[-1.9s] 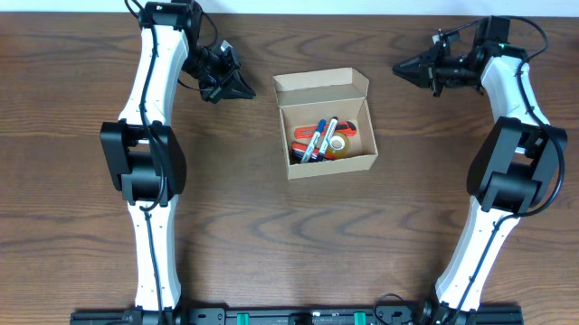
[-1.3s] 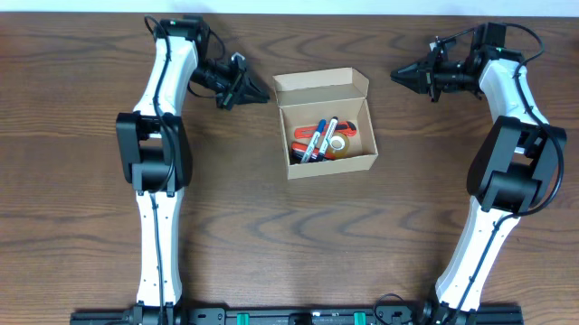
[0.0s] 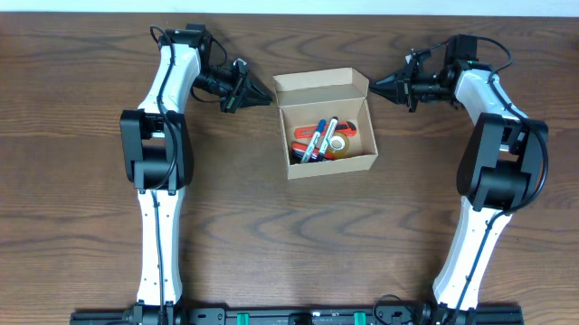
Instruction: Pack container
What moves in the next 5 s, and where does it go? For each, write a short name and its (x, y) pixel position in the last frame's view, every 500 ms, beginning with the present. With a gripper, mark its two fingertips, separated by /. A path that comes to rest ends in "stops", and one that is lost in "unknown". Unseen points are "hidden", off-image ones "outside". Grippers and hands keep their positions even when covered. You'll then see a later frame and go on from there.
cardboard box with hinged lid: (326, 124) (326, 124) (324, 122) (324, 118) (325, 113) (329, 105) (330, 97) (332, 97) (333, 108) (332, 124) (329, 132)
robot's left gripper: (270, 102)/(270, 102) (282, 113)/(282, 112) (282, 112)/(282, 111) (286, 113)/(287, 112) (290, 103)/(290, 102) (294, 88)/(294, 87) (295, 81)/(296, 80) (296, 68)/(296, 67) (296, 65)/(296, 64) (291, 74)/(291, 73) (282, 89)/(283, 88)
robot's right gripper: (369, 84)/(369, 84) (367, 93)/(367, 93) (356, 90)/(356, 90) (354, 89)/(354, 89) (354, 83)/(354, 83) (356, 81)/(356, 81) (360, 68)/(360, 68) (363, 60)/(363, 60) (352, 58)/(352, 58) (340, 59)/(340, 59) (334, 84)/(334, 84)

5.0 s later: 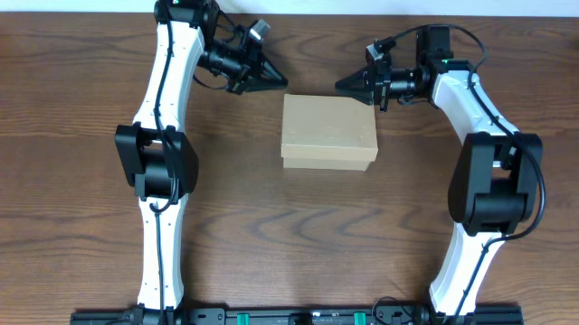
robot's left gripper: (283, 87)/(284, 87) (239, 70)/(240, 70) (218, 65)/(219, 65) (217, 65)/(218, 65) (217, 65)/(218, 65) (217, 65)/(218, 65) (214, 65)/(215, 65) (214, 65)/(215, 65) (187, 56)/(188, 56) (152, 55)/(153, 55) (142, 123)/(143, 123)
robot's right gripper: (333, 85)/(333, 85) (366, 122)/(366, 122) (362, 128)/(362, 128) (340, 130)/(340, 130) (340, 143)/(340, 143) (340, 143)/(340, 143) (337, 151)/(337, 151) (338, 148)/(338, 148) (389, 82)/(397, 81) (471, 91)/(478, 91) (501, 147)/(516, 149)

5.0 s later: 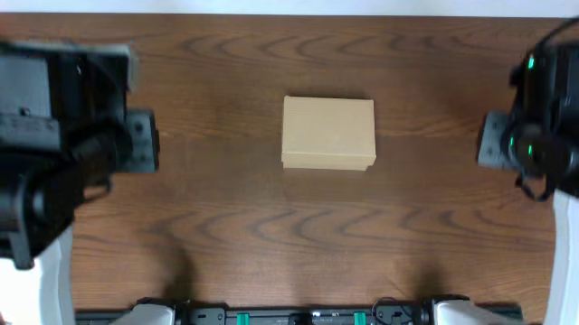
robot's left gripper: (143, 131)/(144, 131) (130, 227)/(134, 227) (95, 236)/(160, 232) stops
robot's right gripper: (499, 155)/(514, 156) (468, 227)/(502, 233) (454, 223)/(518, 235) (454, 223)/(518, 235) (457, 221)/(522, 233) (489, 117)/(558, 130) (426, 149)/(484, 148) (418, 163)/(473, 161) (414, 168)/(467, 166) (408, 182)/(459, 178) (408, 183)/(459, 179)

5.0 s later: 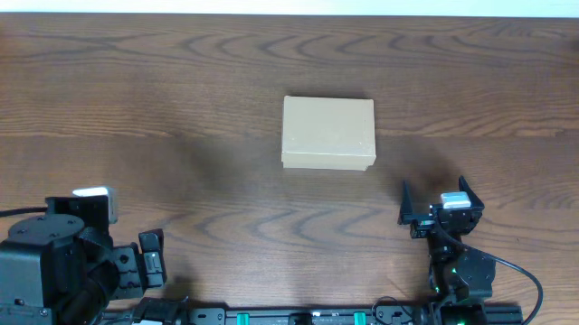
robot's left gripper: (95, 236)/(160, 232) (95, 236)/(160, 232) (95, 236)/(160, 232) (48, 161)/(124, 153) (61, 147)/(130, 139) (94, 156)/(151, 149) (92, 167)/(148, 159) (99, 174)/(153, 165) (114, 182)/(163, 172) (124, 191)/(169, 180) (124, 191)/(169, 180)

